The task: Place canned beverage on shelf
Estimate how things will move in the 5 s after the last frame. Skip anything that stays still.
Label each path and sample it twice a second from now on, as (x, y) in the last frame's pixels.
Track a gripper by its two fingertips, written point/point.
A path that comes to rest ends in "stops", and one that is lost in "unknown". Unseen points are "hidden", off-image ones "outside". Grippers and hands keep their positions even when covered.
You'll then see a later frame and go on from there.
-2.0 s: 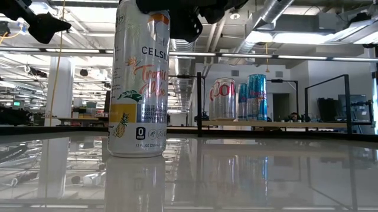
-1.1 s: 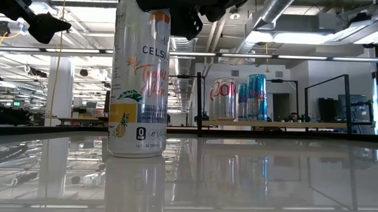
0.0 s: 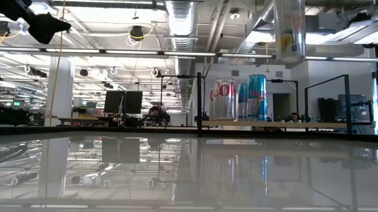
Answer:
white Celsius can with pineapple graphic: (289, 25) (285, 47) (279, 79) (273, 95) (272, 99) stops
robot's right gripper: outside (280, 23)/(284, 26) (271, 55)/(276, 59) (264, 74)/(268, 78) (264, 81)/(268, 84) (264, 81)/(269, 85) (266, 73)/(271, 75) (267, 25)/(268, 38) (350, 14)/(359, 35) outside outside

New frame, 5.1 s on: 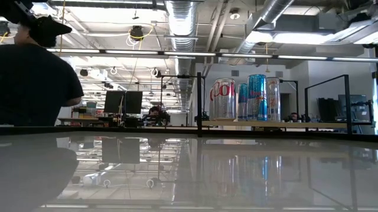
white Celsius can with orange lettering: hidden hidden hidden hidden hidden hidden (354, 82) (339, 84) (323, 85) (310, 86) (297, 87)
robot's right gripper: outside outside outside outside outside outside (369, 44)/(359, 50) (329, 51)/(324, 54) (326, 58)/(320, 59) (319, 62)/(313, 62) (305, 63)/(299, 63)

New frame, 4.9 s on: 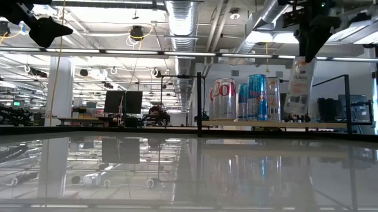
white Celsius can with orange lettering: (300, 86) (286, 90) (286, 95) stops
robot's right gripper: (307, 63)/(301, 63) (291, 69)/(285, 68) (290, 73)/(283, 75) (287, 72)/(280, 75) (287, 72)/(281, 75) (288, 73)/(281, 75) (288, 73)/(281, 75) (287, 73)/(281, 75) (295, 72)/(288, 74) (299, 67)/(294, 69) (293, 28)/(291, 43)

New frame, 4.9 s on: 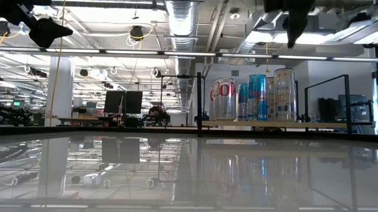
robot's left gripper: (72, 30)/(51, 3) (70, 29)/outside (69, 27)/outside stops
robot's right gripper: (293, 41)/(291, 51) outside outside outside stops

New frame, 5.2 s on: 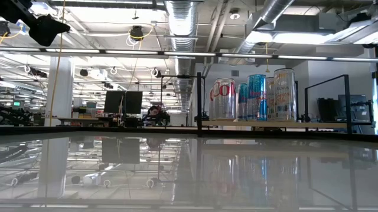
white and pink Celsius Peach Vibe can: hidden hidden hidden hidden hidden (315, 57) (320, 70) (324, 79) (317, 78) (310, 83) (304, 90)
robot's left gripper: (69, 27)/outside (69, 27)/outside (69, 27)/outside (69, 27)/outside (69, 27)/outside (71, 28)/outside stops
robot's right gripper: outside outside outside outside outside/(329, 12) (324, 27)/(327, 34) (323, 45)/(324, 47) (325, 56)/(326, 56) (317, 55)/(319, 56) (311, 61)/(314, 62) (302, 71)/(305, 70)

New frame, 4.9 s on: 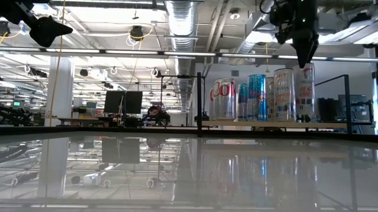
white and pink Celsius Peach Vibe can: (305, 89) (300, 95) (298, 99) stops
robot's left gripper: (72, 29)/(49, 1) (72, 29)/(49, 1) (72, 29)/(49, 1) (72, 29)/(49, 1) (72, 29)/(49, 1) (72, 29)/(49, 1) (72, 29)/(49, 1) (72, 29)/(49, 1) (72, 29)/(49, 1) outside outside
robot's right gripper: (302, 68)/(306, 68) (297, 77)/(300, 75) (295, 82)/(298, 81) (295, 82)/(298, 81) (295, 82)/(298, 81) (295, 83)/(298, 81) (294, 82)/(297, 80) (280, 50)/(285, 51) outside/(256, 14) outside outside

